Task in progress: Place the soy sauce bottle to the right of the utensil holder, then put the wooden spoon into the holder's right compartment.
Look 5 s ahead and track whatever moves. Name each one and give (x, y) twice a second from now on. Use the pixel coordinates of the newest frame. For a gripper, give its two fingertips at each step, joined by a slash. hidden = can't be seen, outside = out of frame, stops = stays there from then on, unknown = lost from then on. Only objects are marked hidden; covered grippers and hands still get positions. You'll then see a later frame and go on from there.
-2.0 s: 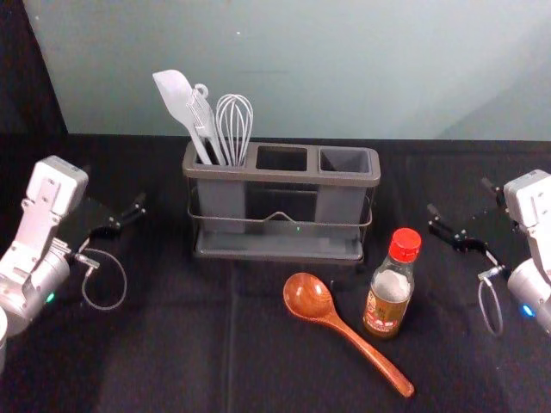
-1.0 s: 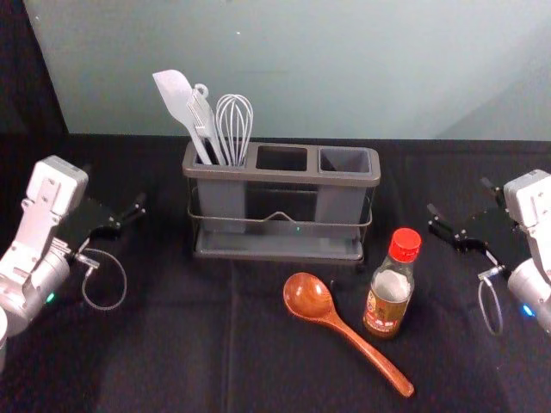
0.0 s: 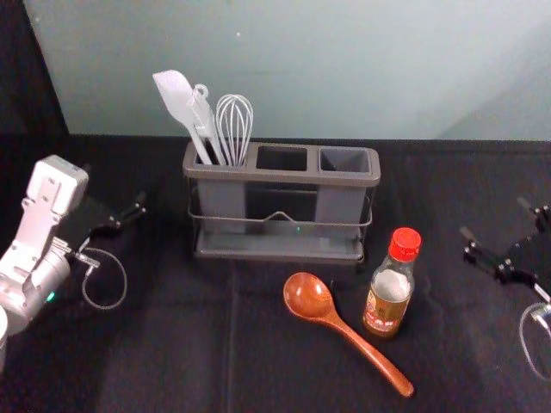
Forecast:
soy sauce bottle with red cap: (391, 286) (391, 286) (391, 286) (391, 286) (391, 286) (391, 286) (395, 276) (404, 253) (412, 229) (410, 211) (404, 194)
robot's right gripper: (464, 237)/(517, 207) (464, 277)/(510, 237) (417, 293)/(457, 248) (380, 270)/(421, 228) (372, 263)/(414, 224) (376, 254)/(405, 227) (386, 245)/(402, 230) (408, 219)/(425, 204) (408, 189)/(426, 176) (409, 165)/(427, 156) (401, 152)/(419, 145)

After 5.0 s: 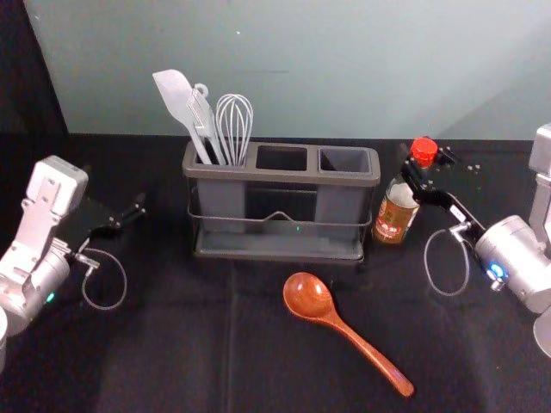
soy sauce bottle with red cap: (404, 194) (399, 197) (393, 201) stops
robot's right gripper: (401, 152)/(419, 145) (394, 154)/(414, 147) (398, 133)/(442, 118) (389, 135)/(440, 111) (336, 209)/(380, 174) (305, 272)/(344, 234) (305, 272)/(344, 234) (300, 282)/(339, 242) (304, 301)/(344, 262) (305, 313)/(344, 273) (289, 317)/(327, 281)

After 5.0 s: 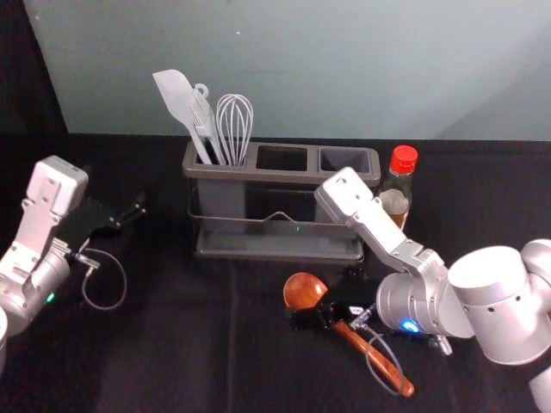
wooden spoon: (343, 330) (343, 330) (343, 330) (343, 330) (343, 329) (350, 290) (357, 252) (372, 211) (386, 170) (377, 136) (368, 102)
robot's right gripper: (289, 317)/(327, 281) (286, 317)/(323, 282) (284, 316)/(321, 281) (282, 316)/(318, 280) (285, 311)/(316, 282) (291, 290)/(323, 259) (296, 238)/(331, 205) (329, 170)/(372, 131) (369, 138)/(416, 100) (350, 100)/(394, 70) (335, 53)/(387, 29)

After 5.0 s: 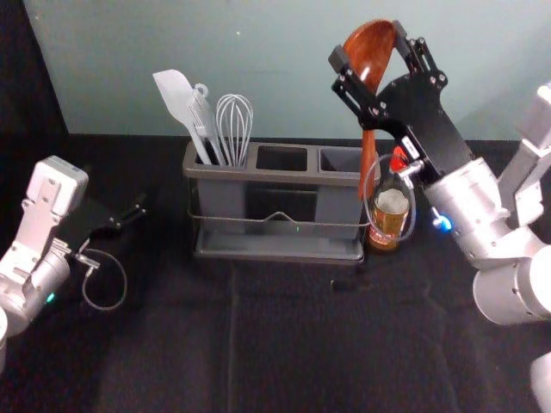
wooden spoon: (368, 102) (360, 82) (352, 74) (342, 89) (343, 127) (343, 145) (343, 152) (333, 159) stops
robot's right gripper: (335, 53)/(387, 29) (325, 32)/(378, 11) (316, 25)/(367, 5) (308, 41)/(356, 21) (312, 81)/(358, 62) (313, 101)/(357, 84) (314, 106)/(358, 89) (313, 108)/(364, 90) (312, 109)/(365, 90) (311, 147)/(367, 120) (333, 197)/(388, 166)

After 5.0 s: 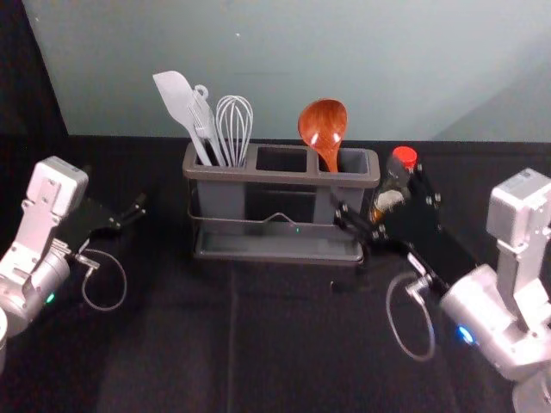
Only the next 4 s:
robot's right gripper: (333, 197)/(388, 166) (367, 257)/(417, 227) (427, 237)/(481, 221) (430, 189)/(483, 171) (430, 180)/(483, 164) stops

